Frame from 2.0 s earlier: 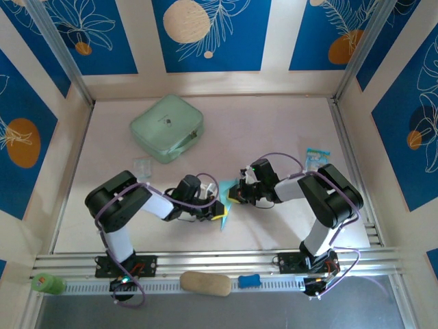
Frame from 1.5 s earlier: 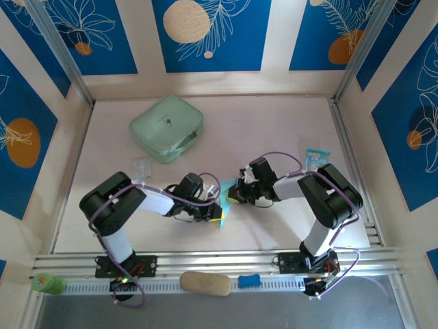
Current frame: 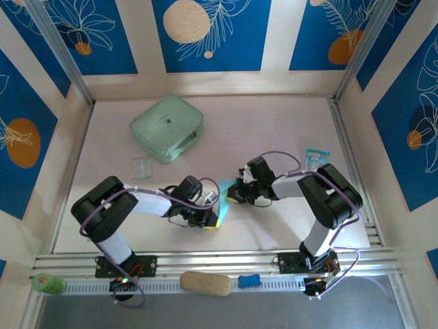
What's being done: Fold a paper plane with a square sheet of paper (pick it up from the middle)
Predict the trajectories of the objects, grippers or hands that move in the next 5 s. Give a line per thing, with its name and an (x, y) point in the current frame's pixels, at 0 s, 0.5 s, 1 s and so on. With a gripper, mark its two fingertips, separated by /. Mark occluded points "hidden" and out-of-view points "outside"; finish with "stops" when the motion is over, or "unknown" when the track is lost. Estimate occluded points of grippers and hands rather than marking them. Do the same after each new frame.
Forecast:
robot's left gripper: (217, 227)/(218, 227) (221, 212)/(221, 212) (230, 210)/(230, 210) (228, 215)/(228, 215) (222, 221)/(222, 221) (214, 229)/(214, 229) (225, 216)/(225, 216) (224, 222)/(224, 222) (219, 226)/(219, 226) (226, 209)/(227, 209) (224, 209)/(225, 209)

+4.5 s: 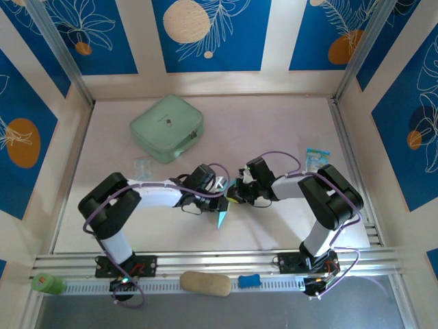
robot's left gripper: (226, 209)/(227, 208) (224, 209)/(225, 209) (222, 214)/(222, 214) (222, 215)/(222, 215) (223, 214)/(223, 214) (223, 214)/(223, 214) (222, 214)/(222, 214) (222, 215)/(222, 215) (221, 216)/(221, 216) (218, 215)/(219, 215) (215, 223)/(215, 223)
robot's right gripper: (228, 197)/(228, 197) (228, 196)/(228, 196) (233, 193)/(234, 193) (228, 202)/(228, 202) (234, 195)/(235, 196) (240, 187)/(241, 188) (233, 193)/(234, 193) (244, 179)/(245, 179) (227, 192)/(227, 192) (227, 200)/(227, 200) (227, 199)/(228, 199)

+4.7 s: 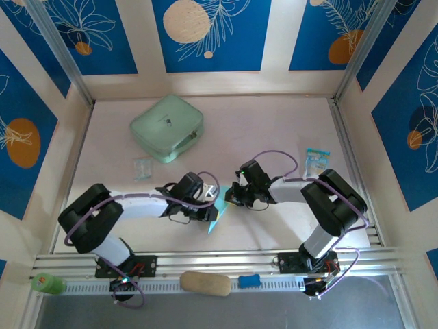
robot's left gripper: (218, 218)/(218, 218) (215, 223)/(215, 223) (216, 222)/(216, 222) (216, 222)/(216, 222) (216, 222)/(216, 222) (212, 220)/(212, 220) (207, 208)/(209, 208) (205, 209)/(210, 210) (207, 210)/(213, 210) (210, 212)/(214, 212) (213, 211)/(217, 211)
robot's right gripper: (227, 199)/(227, 199) (222, 203)/(223, 203) (223, 204)/(223, 204) (237, 185)/(238, 186) (237, 180)/(238, 181) (233, 200)/(235, 201) (231, 206)/(233, 206) (229, 206)/(231, 207) (228, 211)/(230, 212) (225, 212)/(227, 212) (224, 213)/(225, 214)

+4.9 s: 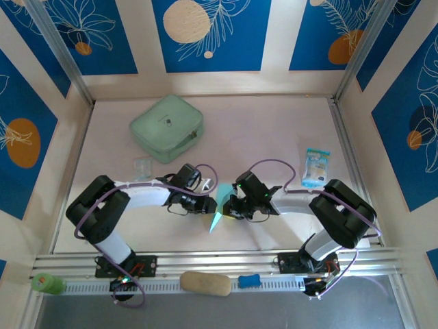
light blue folded paper plane: (222, 202) (222, 202) (221, 202) (221, 202) (222, 202) (222, 202) (215, 199) (208, 197) (204, 195) stops
robot's left gripper: (212, 211)/(216, 211) (214, 214)/(217, 213) (209, 209)/(213, 209) (209, 213)/(213, 212) (214, 213)/(217, 212) (218, 211)/(219, 211) (201, 198)/(201, 198) (199, 203)/(199, 203) stops
robot's right gripper: (224, 213)/(225, 214) (223, 213)/(225, 213) (223, 213)/(225, 213) (223, 213)/(225, 213) (223, 213)/(225, 214) (223, 213)/(225, 214) (230, 209)/(232, 209) stops

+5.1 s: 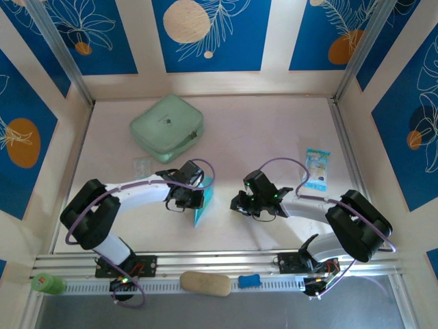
robot's left gripper: (198, 205)/(200, 205) (199, 206)/(201, 207) (198, 205)/(198, 205) (195, 204)/(197, 204) (195, 205)/(197, 206) (194, 206)/(198, 207) (194, 206)/(199, 207) (193, 206)/(204, 206) (192, 205)/(204, 205) (187, 188)/(201, 187) (133, 173)/(157, 169)
robot's right gripper: (233, 207)/(234, 207) (233, 207)/(234, 207) (233, 206)/(234, 207) (233, 206)/(234, 207) (231, 205)/(233, 205) (231, 204)/(233, 205) (231, 204)/(234, 205) (236, 201)/(238, 202) (246, 202)/(249, 204) (263, 183)/(269, 186) (284, 165)/(303, 169)

